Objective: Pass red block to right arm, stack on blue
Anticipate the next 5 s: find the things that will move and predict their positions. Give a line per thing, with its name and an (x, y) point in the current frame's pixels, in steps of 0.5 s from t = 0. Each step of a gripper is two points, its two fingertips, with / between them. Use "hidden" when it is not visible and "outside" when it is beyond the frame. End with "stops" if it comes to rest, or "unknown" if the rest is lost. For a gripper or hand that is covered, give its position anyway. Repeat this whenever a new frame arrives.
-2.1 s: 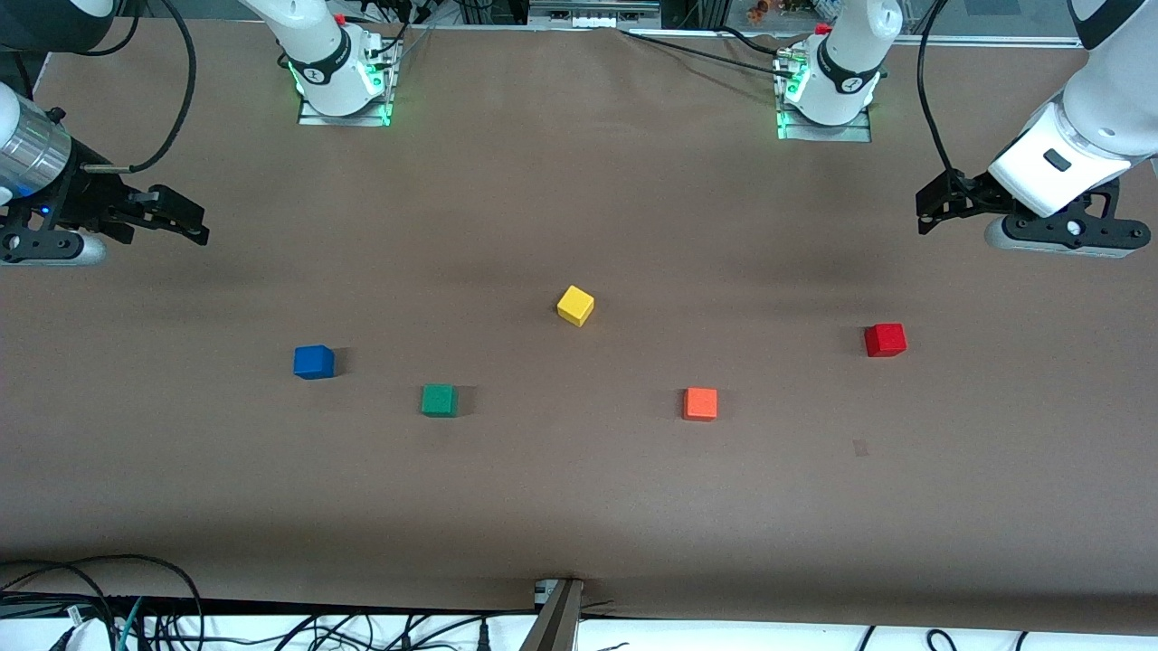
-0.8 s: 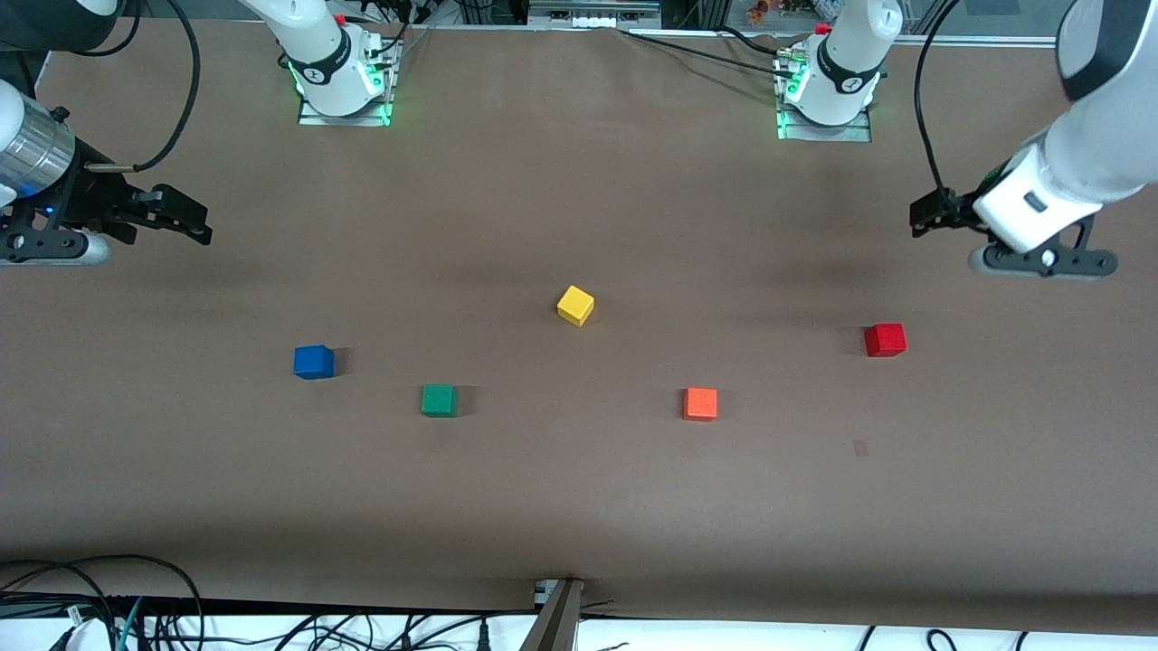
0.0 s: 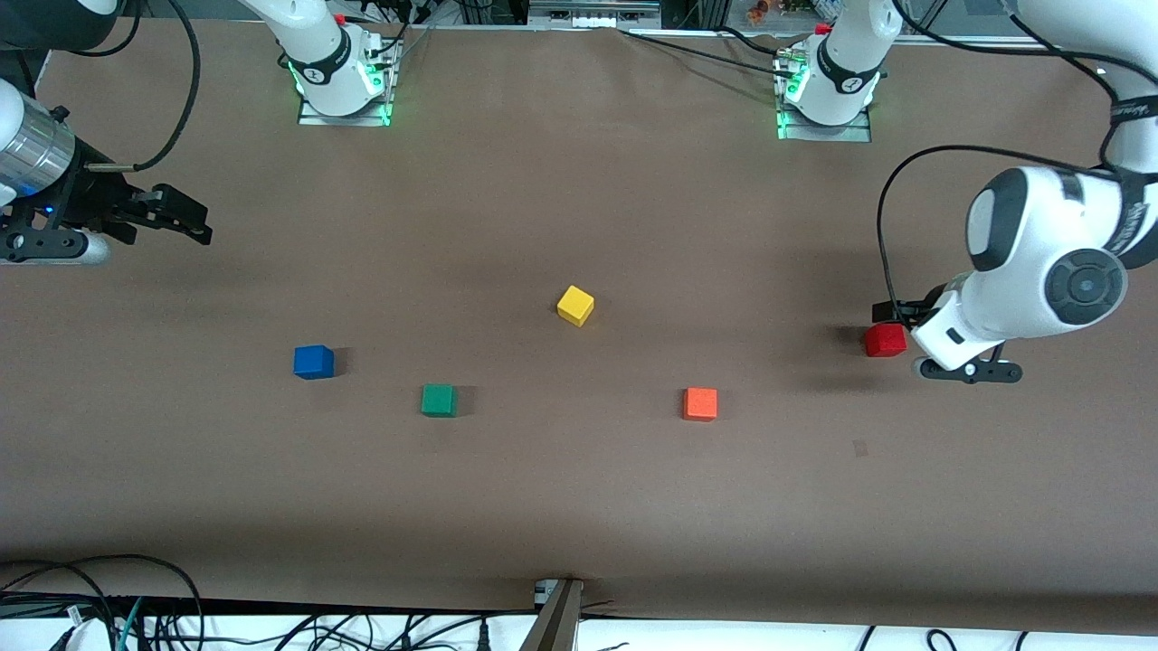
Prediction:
red block: (885, 340) (885, 340) (885, 340) (885, 340) (887, 341) (892, 344) (858, 330) (761, 293) (681, 262) (624, 262) (584, 278)
robot's left gripper: (880, 317)/(937, 320) (872, 332)/(923, 334) (864, 337)/(911, 337) (862, 338)/(905, 338) (869, 341)/(897, 341) (878, 341)/(909, 342) (841, 322)/(871, 333) (746, 275)/(769, 299) (672, 241)/(680, 275) (615, 238)/(611, 275) (569, 266)/(566, 304)
robot's right gripper: (136, 237)/(205, 238) (136, 237)/(205, 238) (137, 237)/(205, 238) (137, 237)/(206, 238) (137, 237)/(206, 238) (137, 237)/(206, 238) (137, 237)/(206, 238) (139, 238)/(208, 238) (187, 244)/(253, 240) (304, 240)/(353, 226) (396, 264)/(412, 260)

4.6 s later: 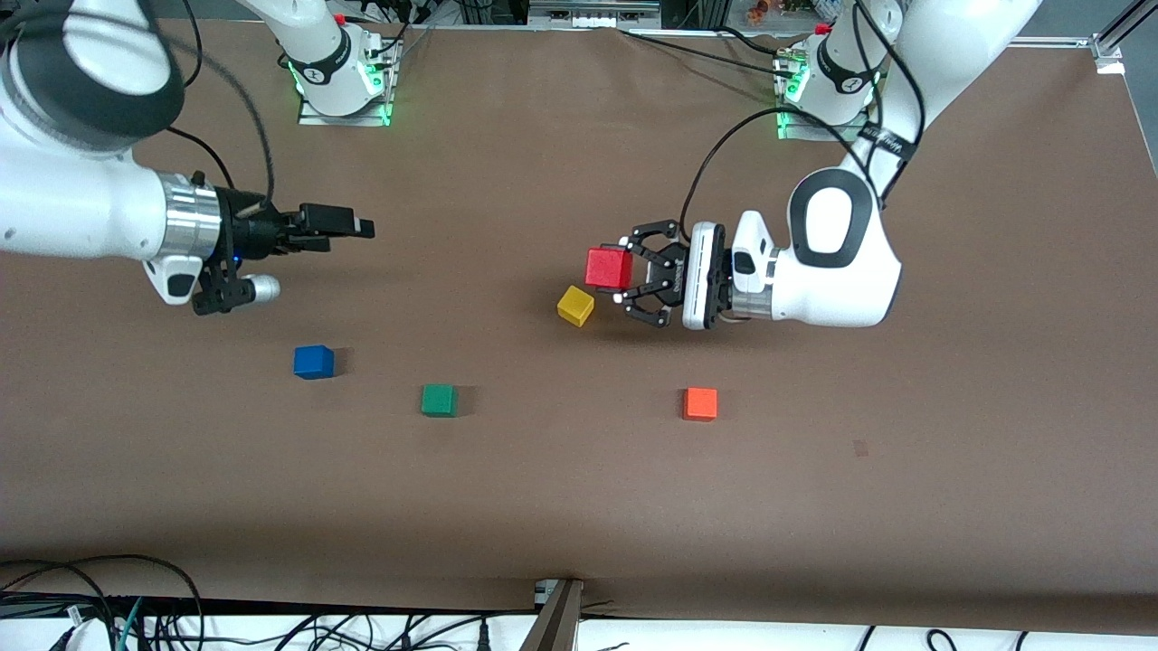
red block: (610, 268) (575, 282) (559, 284) (550, 284) (548, 284) (548, 284) (547, 286) (547, 287) (541, 295) (487, 307) (393, 312)
robot's left gripper: (600, 251)/(596, 288) (566, 268)/(563, 305) (548, 271)/(545, 308) (541, 270)/(538, 307) (540, 272)/(538, 309) (540, 272)/(538, 309) (540, 272)/(537, 309) (540, 274)/(538, 311) (547, 262)/(543, 323) (548, 261)/(545, 325) (558, 258)/(555, 323)
robot's right gripper: (332, 244)/(372, 231) (412, 273)/(420, 274) (475, 287)/(469, 285) (523, 282)/(519, 273) (528, 285)/(524, 275) (541, 285)/(537, 274) (544, 286)/(541, 278) (547, 290)/(545, 283) (543, 296)/(540, 289) (490, 312)/(489, 304) (382, 320)/(390, 310)

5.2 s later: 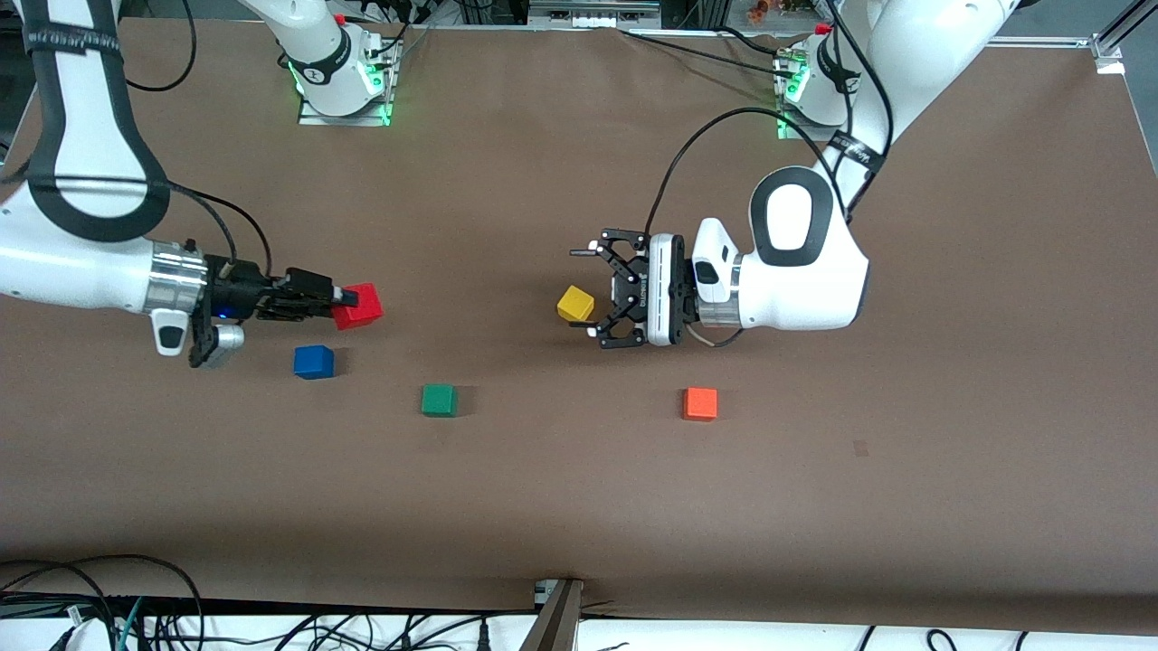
red block: (356, 306) (276, 285) (272, 296) (285, 326) (290, 337) (295, 346) stops
robot's left gripper: (573, 256)/(572, 320) (616, 263)/(621, 322) (676, 257)/(697, 310) (754, 275)/(796, 317) (820, 291)/(881, 318) (894, 277)/(968, 289) (937, 224)/(1009, 229) (929, 224)/(1002, 230) (927, 237)/(999, 243) stops
robot's right gripper: (342, 311)/(357, 300) (255, 287)/(282, 278) (251, 295)/(280, 289) (264, 327)/(293, 323) (277, 348)/(306, 343) (279, 353)/(308, 348) (280, 353)/(309, 349) (280, 353)/(309, 349) (271, 353)/(316, 346) (262, 361)/(312, 354) (241, 344)/(293, 334)

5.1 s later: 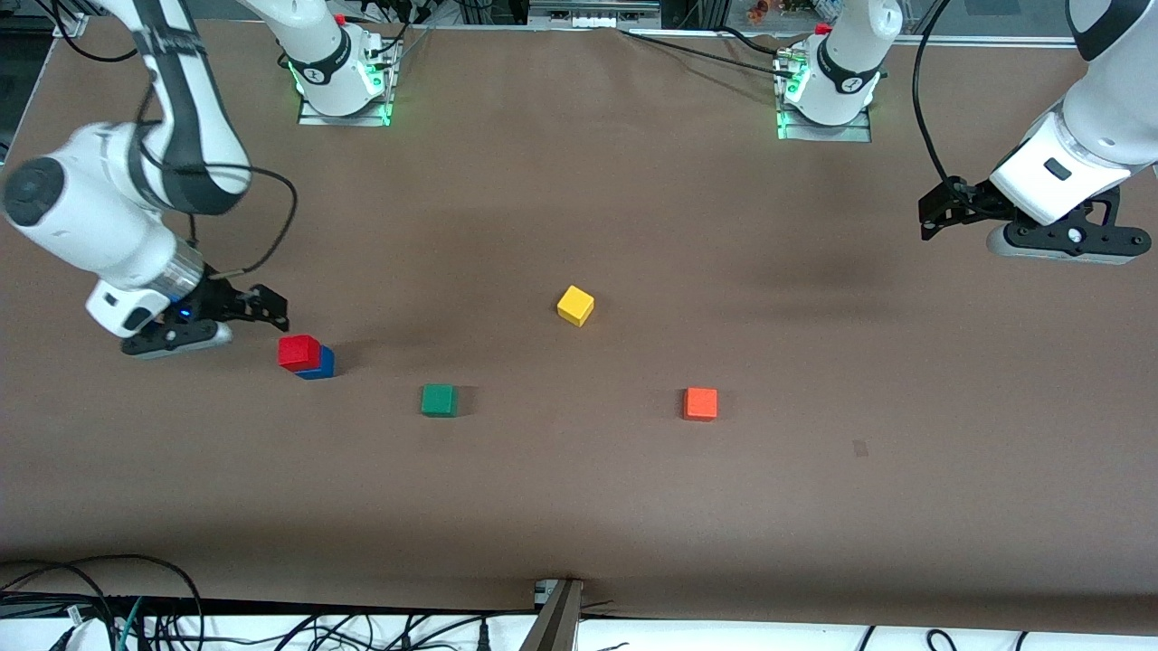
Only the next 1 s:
robot's right gripper: (229, 336)/(282, 326) (142, 252)/(207, 242) (106, 221)/(180, 212)

